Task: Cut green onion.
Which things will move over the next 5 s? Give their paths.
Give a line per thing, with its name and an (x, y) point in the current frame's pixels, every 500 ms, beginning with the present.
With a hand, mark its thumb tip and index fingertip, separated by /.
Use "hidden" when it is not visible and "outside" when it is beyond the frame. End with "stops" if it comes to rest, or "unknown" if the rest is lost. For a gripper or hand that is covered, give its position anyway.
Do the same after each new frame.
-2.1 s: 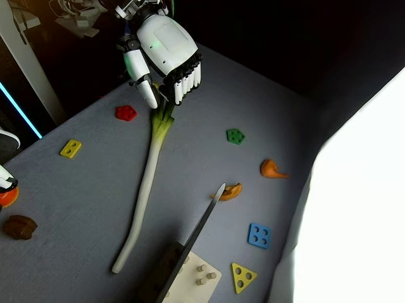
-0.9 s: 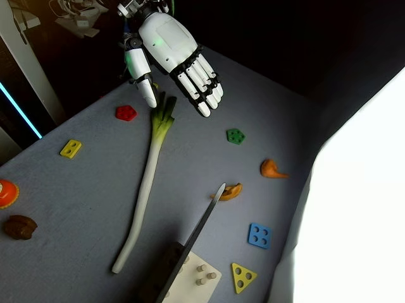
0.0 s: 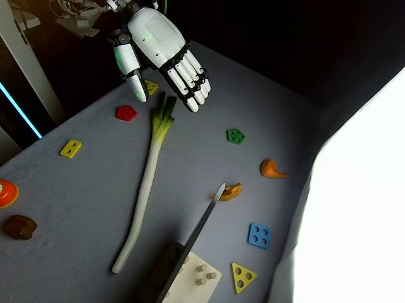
kitchen knife with orange handle: (186, 254) (186, 254) (186, 254) (186, 254) (186, 254) (186, 254) (186, 254) (186, 254) (184, 256) (177, 254) (186, 258)
right robot hand: (144, 101)/(195, 110) (142, 103)/(191, 113) (136, 107)/(185, 116) (130, 109)/(178, 118) (124, 112)/(172, 123) (119, 116)/(167, 127) (119, 118)/(166, 130) (119, 120)/(165, 132) (116, 121)/(161, 133) (115, 125)/(159, 137) (115, 126)/(159, 137)

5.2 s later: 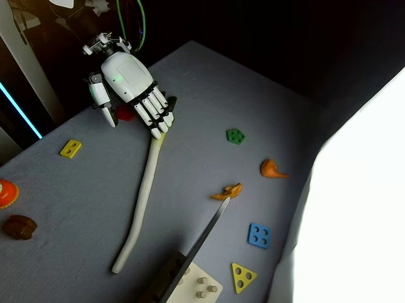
kitchen knife with orange handle: (190, 260) (187, 254) (186, 250) (177, 248) (140, 229) (135, 222) (131, 216) (130, 208) (126, 210) (123, 211) (119, 214)
left robot hand: outside outside outside outside outside outside (47, 275)/(86, 294) (60, 262)/(103, 275) (56, 264)/(99, 276) (52, 266)/(95, 277) (48, 270)/(90, 280)
right robot hand: (115, 126)/(158, 138) (112, 126)/(156, 138) (111, 127)/(155, 139) (109, 128)/(152, 141) (108, 127)/(153, 138) (109, 125)/(151, 137) stops

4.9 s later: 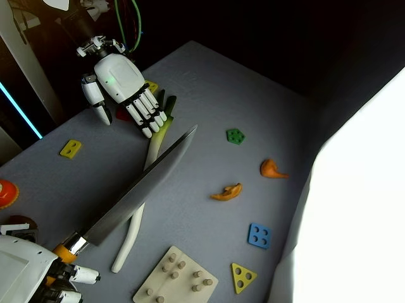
kitchen knife with orange handle: (120, 212) (115, 219) (122, 226) (136, 235) (152, 245) (169, 250) (178, 247) (179, 248) stops
left robot hand: (49, 268)/(92, 278) (41, 277)/(85, 289) outside outside outside outside outside outside outside outside outside
right robot hand: (109, 124)/(149, 137) (109, 124)/(150, 137) (109, 124)/(150, 137) (114, 124)/(155, 136) (121, 125)/(164, 137) (126, 123)/(171, 140) stops

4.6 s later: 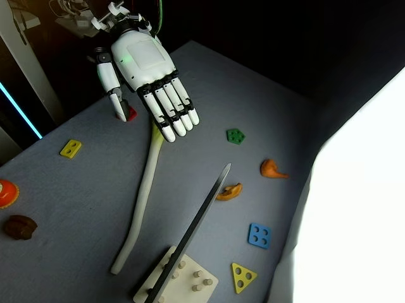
kitchen knife with orange handle: (182, 248) (180, 249) (180, 252) (182, 253) (183, 253) (183, 253) (185, 253) stops
right robot hand: (125, 121)/(172, 141) (126, 121)/(173, 141) (127, 121)/(173, 141) (126, 121)/(173, 141) (125, 121)/(173, 141) (124, 121)/(172, 141) (124, 121)/(172, 141) (123, 121)/(172, 141) (124, 121)/(172, 141) (119, 121)/(167, 142) (113, 120)/(161, 141)

